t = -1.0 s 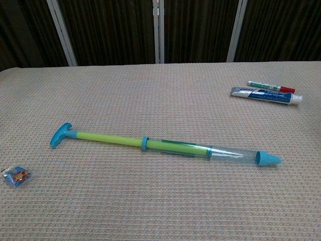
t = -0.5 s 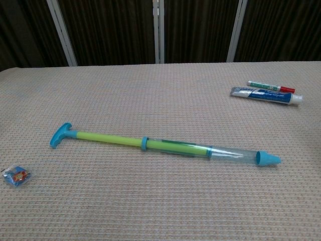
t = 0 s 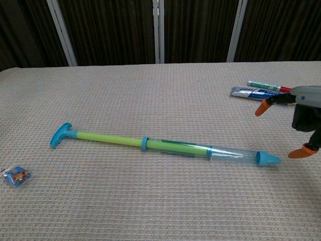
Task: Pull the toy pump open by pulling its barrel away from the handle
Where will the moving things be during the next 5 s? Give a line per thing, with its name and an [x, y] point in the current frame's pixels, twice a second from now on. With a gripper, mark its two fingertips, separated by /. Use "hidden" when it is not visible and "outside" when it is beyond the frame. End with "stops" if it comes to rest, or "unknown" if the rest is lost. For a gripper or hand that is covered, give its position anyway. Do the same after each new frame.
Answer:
green and blue toy pump: [166, 146] [166, 146] [166, 146] [162, 148] [165, 147] [166, 148] [168, 146] [169, 146] [170, 146] [172, 145] [174, 134]
left gripper: outside outside outside [10, 60]/[6, 93] [56, 104]/[46, 128] [76, 128]/[72, 143] [77, 134]/[74, 147] [77, 137]/[74, 149] [79, 140]/[75, 150] [80, 142]/[77, 151] [75, 135]/[75, 143]
right gripper: [256, 115]/[288, 156] [225, 139]/[241, 165] [228, 148]/[236, 163] [230, 149]/[236, 159] [232, 148]/[238, 158] [234, 146]/[241, 155] [236, 144]/[243, 154] [237, 144]/[244, 153] [238, 143]/[245, 152] [239, 142]/[246, 151] [244, 129]/[250, 137]

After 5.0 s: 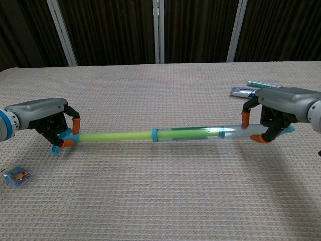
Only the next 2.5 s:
green and blue toy pump: [174, 134] [178, 123] [178, 118] [175, 117] [164, 123] [149, 132]
left gripper: [75, 135]/[75, 143] [62, 130]/[62, 137] [49, 128]/[49, 135] [45, 127]/[45, 135] [44, 108]/[39, 132] [43, 79]/[28, 128]
right gripper: [244, 129]/[250, 137] [267, 113]/[274, 121] [283, 103]/[290, 111] [289, 102]/[297, 109] [291, 88]/[306, 111] [291, 67]/[317, 113]

